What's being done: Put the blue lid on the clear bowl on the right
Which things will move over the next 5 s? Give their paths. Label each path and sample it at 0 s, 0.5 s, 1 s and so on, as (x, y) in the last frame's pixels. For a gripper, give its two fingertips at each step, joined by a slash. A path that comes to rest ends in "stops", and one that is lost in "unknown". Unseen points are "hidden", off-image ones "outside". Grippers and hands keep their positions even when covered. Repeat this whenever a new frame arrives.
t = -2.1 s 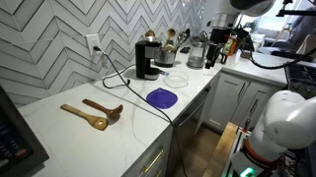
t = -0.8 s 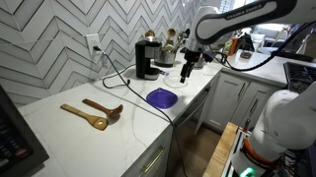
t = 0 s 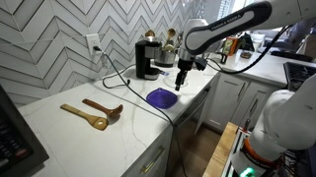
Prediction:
purple-blue plastic lid: (162, 98) (162, 98) (162, 98) (165, 97) (169, 98) (172, 98) (174, 98) stops
gripper: (181, 85)/(177, 91) (173, 87)/(169, 95) (169, 93)/(165, 100) (170, 94)/(166, 101) (175, 95)/(170, 103) (186, 97)/(181, 104) (192, 94)/(187, 101) (196, 94)/(190, 102) (199, 95)/(192, 102) (198, 91)/(191, 96) (198, 92)/(190, 95)

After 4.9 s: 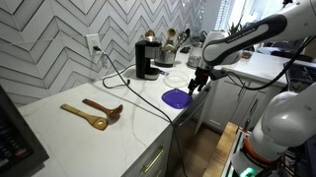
purple-blue plastic lid: (177, 98) (177, 98) (177, 98) (177, 98) (176, 96) (175, 93) (174, 90) (175, 74) (177, 70) (186, 62) (188, 63)
gripper: (198, 92)/(190, 95) (199, 94)/(191, 95) (198, 100)/(190, 98) (194, 104)/(187, 101) (191, 105)/(189, 103) (190, 102)/(189, 101) (186, 92)/(185, 91) (187, 76)/(187, 75) (188, 73)/(188, 73) (196, 66)/(195, 65) (197, 67)/(196, 66)

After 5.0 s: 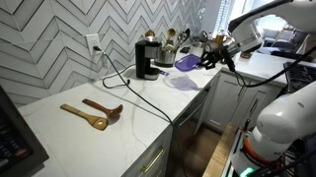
purple-blue plastic lid: (188, 63) (186, 66) (183, 69) (181, 71) (180, 72) stops
gripper: (197, 67)/(196, 66) (195, 72)/(194, 71) (193, 72)/(192, 71) (191, 74)/(190, 73) (189, 75)/(189, 74) (188, 75)/(187, 74) (187, 76)/(186, 75) (187, 76)/(184, 73) (189, 76)/(183, 69) (189, 75)/(182, 66) (191, 76)/(183, 69)

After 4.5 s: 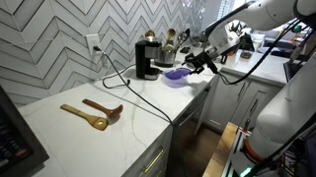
gripper: (189, 75)/(182, 66) (191, 76)/(183, 68) (192, 76)/(184, 70) (193, 76)/(184, 70) (195, 77)/(185, 72) (195, 77)/(186, 73) (195, 78)/(186, 74) (192, 77)/(183, 73) (190, 77)/(181, 73) stops

